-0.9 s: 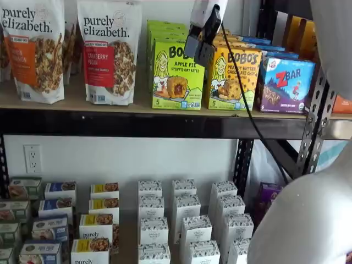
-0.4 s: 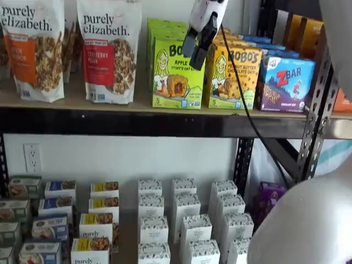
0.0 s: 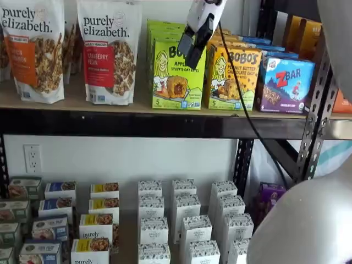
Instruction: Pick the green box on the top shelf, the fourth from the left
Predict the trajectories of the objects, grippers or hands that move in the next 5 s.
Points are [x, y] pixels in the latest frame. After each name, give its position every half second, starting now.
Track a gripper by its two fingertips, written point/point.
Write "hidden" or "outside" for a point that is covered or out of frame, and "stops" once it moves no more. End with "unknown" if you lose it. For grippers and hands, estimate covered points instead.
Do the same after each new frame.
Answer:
robot gripper: [191, 67]/[183, 52] [186, 54]/[179, 40] [185, 43]/[179, 29] [188, 44]/[182, 31] [191, 51]/[184, 37] [192, 57]/[186, 43] [192, 62]/[186, 48] [192, 66]/[186, 52] [191, 67]/[187, 56] [190, 67]/[188, 58] [189, 66]/[187, 59]

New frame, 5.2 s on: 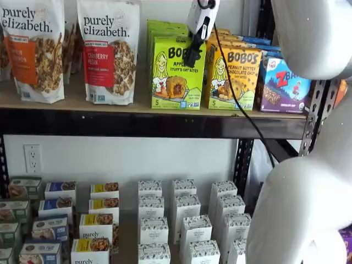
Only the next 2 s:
green Bobo's apple pie box: [178, 73] [179, 72] [185, 72] [193, 80] [199, 87]
robot gripper: [189, 66]/[187, 59] [190, 64]/[189, 57] [196, 63]/[194, 56] [205, 70]/[203, 62] [211, 75]/[208, 68]

